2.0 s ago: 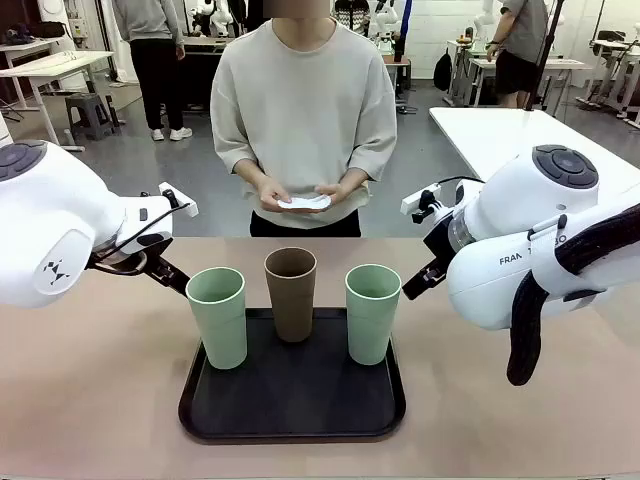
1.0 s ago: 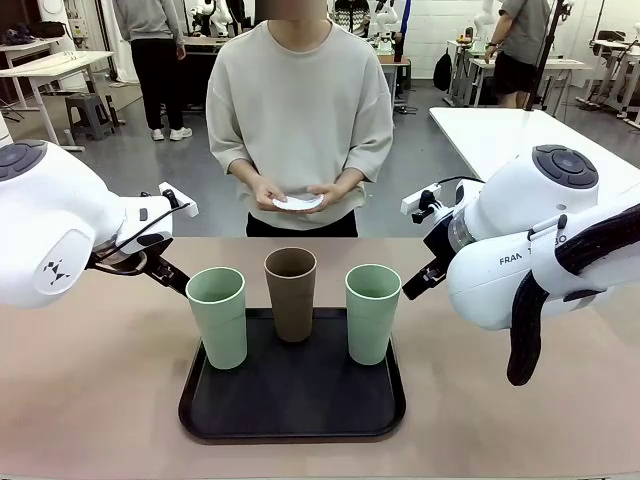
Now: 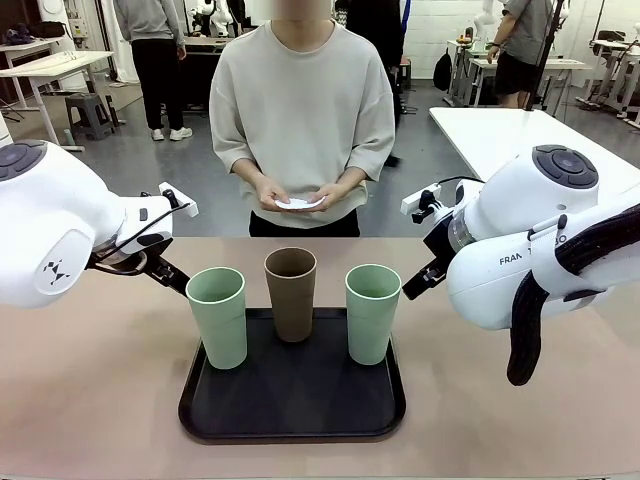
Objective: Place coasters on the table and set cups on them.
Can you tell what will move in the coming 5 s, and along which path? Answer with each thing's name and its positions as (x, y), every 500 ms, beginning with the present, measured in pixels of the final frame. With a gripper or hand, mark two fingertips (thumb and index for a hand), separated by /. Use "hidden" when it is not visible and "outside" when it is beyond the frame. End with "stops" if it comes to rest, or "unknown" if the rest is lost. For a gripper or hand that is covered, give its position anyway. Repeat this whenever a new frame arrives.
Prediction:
hand on the left: (289, 202)/(286, 209) (290, 201)/(286, 208) (291, 200)/(287, 207) (291, 200)/(287, 207) (290, 200)/(287, 207) (290, 200)/(287, 207) (288, 199)/(286, 207) (283, 200)/(283, 207) (284, 199)/(283, 205) (283, 204)/(282, 210) (281, 215)/(279, 221)
robot's left gripper: (192, 294)/(159, 273) (192, 294)/(159, 273) (176, 272)/(145, 250) (96, 244)/(70, 217) (59, 274)/(43, 269) (22, 259)/(24, 274) outside/(3, 265) outside/(0, 266) outside outside outside
robot's right gripper: (442, 272)/(410, 293) (442, 272)/(410, 293) (442, 271)/(410, 293) (442, 271)/(410, 293) (444, 255)/(408, 266) (550, 289)/(520, 279) (595, 316)/(573, 307) (568, 299)/(573, 272) (607, 285)/outside (607, 292)/(637, 244) (603, 294)/(630, 247)

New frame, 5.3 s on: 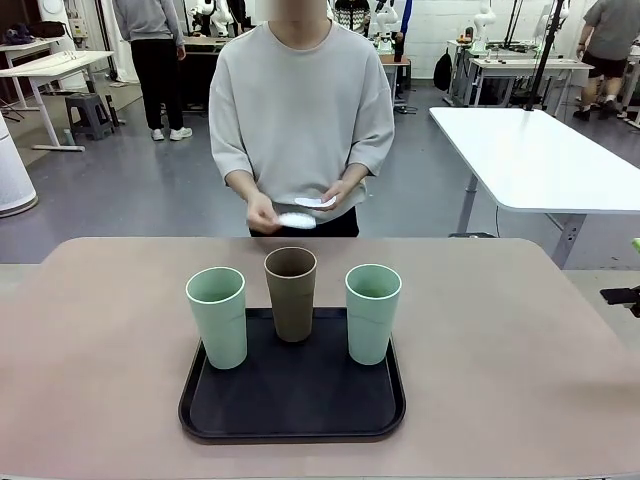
white paper coaster: (296, 220) (298, 271) stops
stack of white paper coasters: (315, 202) (317, 200) (315, 199) (299, 203) (288, 203) (283, 203) (292, 203) (300, 203) (306, 203) stops
hand on the left: (279, 221)/(277, 227) (281, 256)/(271, 263) (285, 247)/(273, 253) (284, 212)/(279, 218) (276, 204)/(275, 210) (271, 204)/(270, 210) (280, 203)/(279, 210) (288, 202)/(286, 209) (294, 202)/(292, 208) stops
hand on the right: (322, 200)/(315, 209) (325, 197)/(315, 207) (322, 197)/(313, 206) (307, 200)/(300, 210) (296, 201)/(289, 210) (291, 201)/(284, 210) (301, 200)/(294, 210) (309, 200)/(302, 209) (316, 200)/(308, 209) stops
robot's left gripper: outside outside outside outside outside outside/(15, 238) (50, 200)/(69, 199) (81, 253)/(101, 224) (96, 264)/(113, 231) (98, 269)/(118, 234) (129, 278)/(148, 235)

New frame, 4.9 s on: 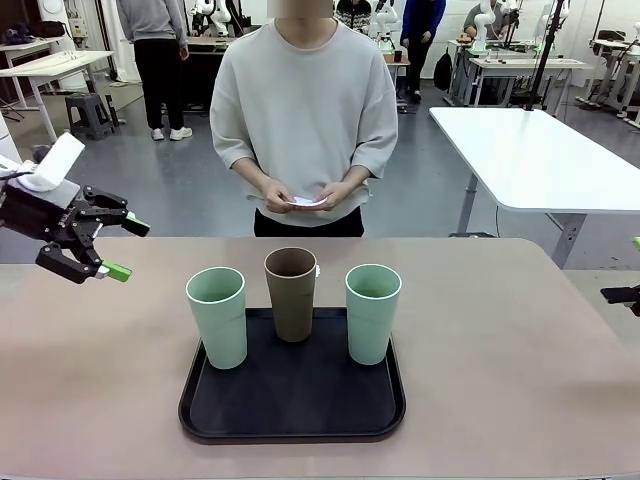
robot's left gripper: (127, 277)/(146, 234) (125, 300)/(147, 263) (139, 304)/(160, 270) (138, 305)/(160, 271) (152, 307)/(174, 272) (164, 309)/(184, 272) (174, 313)/(192, 279) (182, 325)/(201, 290) (187, 333)/(208, 296) (194, 341)/(216, 304) (202, 347)/(225, 310)

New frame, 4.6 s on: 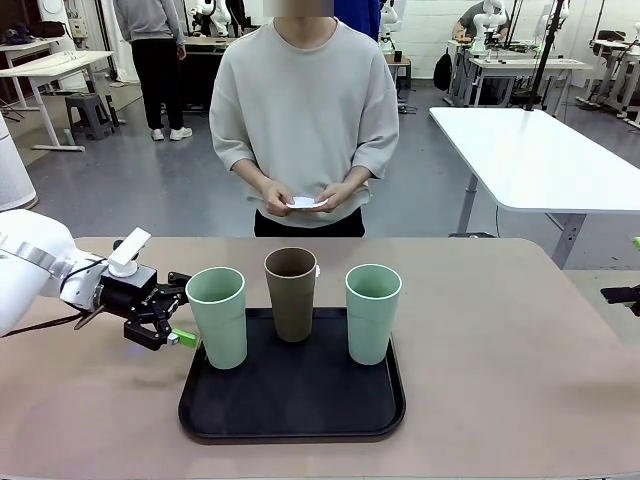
light green cup: (218, 316) (220, 316) (222, 316) (222, 316) (222, 316) (215, 300) (202, 251) (201, 211) (203, 209) (221, 185) (253, 175)
robot's left gripper: (196, 343)/(218, 306) (204, 348)/(227, 311) (208, 350)/(231, 313) (216, 351)/(239, 314) (234, 339)/(239, 331) (219, 345)/(238, 313) (196, 270)/(215, 242) (205, 239)/(221, 213) (204, 241)/(220, 215) (224, 210)/(234, 190) (259, 192)/(261, 176)

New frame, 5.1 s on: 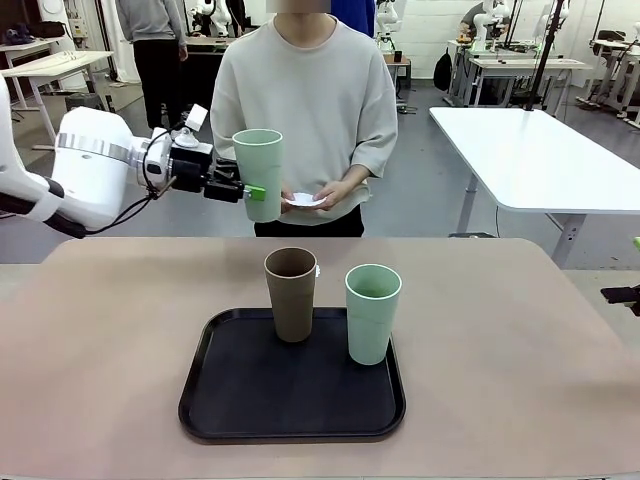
light green cup: (260, 174) (264, 179) (265, 181) (265, 182) (270, 189) (280, 200) (289, 212) (299, 225) (301, 228) (301, 231) (301, 237)
robot's left gripper: (264, 194)/(265, 178) (270, 202)/(273, 184) (270, 203)/(272, 185) (270, 203)/(272, 185) (272, 206)/(274, 189) (290, 219)/(291, 202) (296, 238)/(299, 221) (303, 246)/(306, 228) (303, 246)/(305, 229) (302, 250)/(305, 233) (302, 255)/(305, 238)

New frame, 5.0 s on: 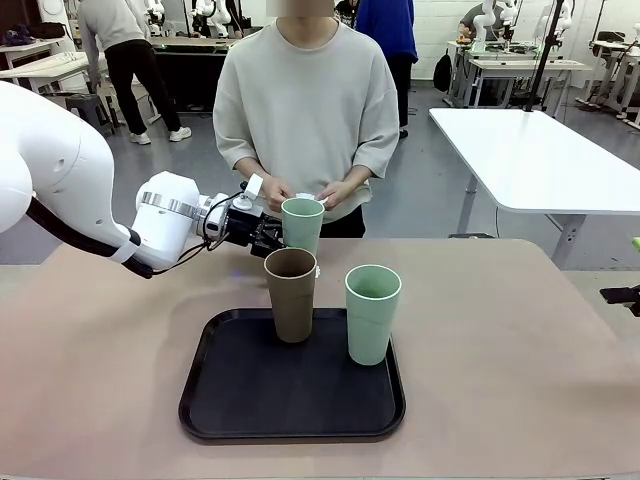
robot's left gripper: (302, 255)/(305, 238) (301, 254)/(304, 237) (302, 255)/(304, 238) (300, 256)/(303, 238) (300, 257)/(303, 238) (296, 259)/(300, 240) (290, 265)/(296, 246) (280, 265)/(287, 245) (275, 263)/(281, 243) (234, 250)/(242, 227) (180, 225)/(190, 200)

